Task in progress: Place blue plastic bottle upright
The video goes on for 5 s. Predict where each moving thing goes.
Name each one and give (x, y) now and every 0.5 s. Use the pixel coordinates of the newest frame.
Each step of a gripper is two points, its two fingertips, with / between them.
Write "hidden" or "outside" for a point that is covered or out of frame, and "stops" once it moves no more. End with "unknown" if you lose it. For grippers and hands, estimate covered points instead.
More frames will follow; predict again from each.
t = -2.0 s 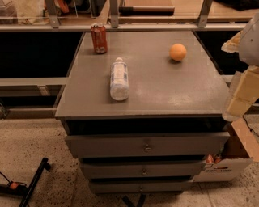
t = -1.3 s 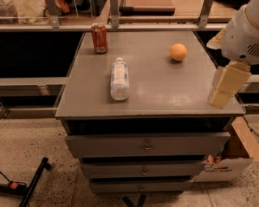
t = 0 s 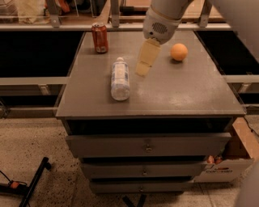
clear plastic bottle with blue label: (120, 80) (120, 80) (120, 80) (120, 80) (120, 80) (120, 80) (120, 80) (120, 80) (118, 79) (118, 77) (124, 70)
robot gripper with yellow fingers: (140, 77)/(151, 42) (127, 75)/(150, 44) (114, 72)/(150, 45) (103, 71)/(149, 48) (94, 71)/(144, 53) (93, 71)/(143, 55) (91, 72)/(141, 59) (91, 75)/(137, 67) (100, 77)/(131, 72) (107, 76)/(128, 71) (111, 69)/(132, 62)

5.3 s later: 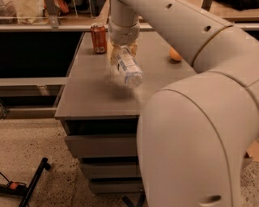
clear plastic bottle with blue label: (128, 65) (130, 64) (132, 63) (135, 56) (139, 49) (140, 47) (139, 45) (137, 45) (134, 46) (133, 47) (132, 50)
robot gripper with yellow fingers: (113, 65)/(134, 56) (115, 63)/(135, 54) (117, 61)/(137, 52) (120, 53)/(136, 45) (123, 44)/(133, 36) (126, 40)/(133, 33) (126, 39)/(131, 31) (125, 39)/(130, 31) (125, 41)/(131, 34) (125, 42)/(130, 35) (124, 46)/(129, 38)

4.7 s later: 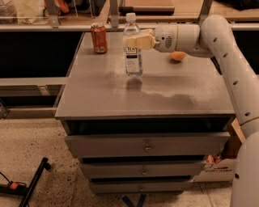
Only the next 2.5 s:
clear plastic bottle with blue label: (133, 47) (132, 52) (132, 55) (133, 58) stops
robot gripper with yellow fingers: (125, 43)/(130, 35) (124, 48)/(129, 39) (124, 52)/(129, 42) (125, 56)/(130, 45) (125, 59)/(130, 46) (125, 61)/(130, 46)

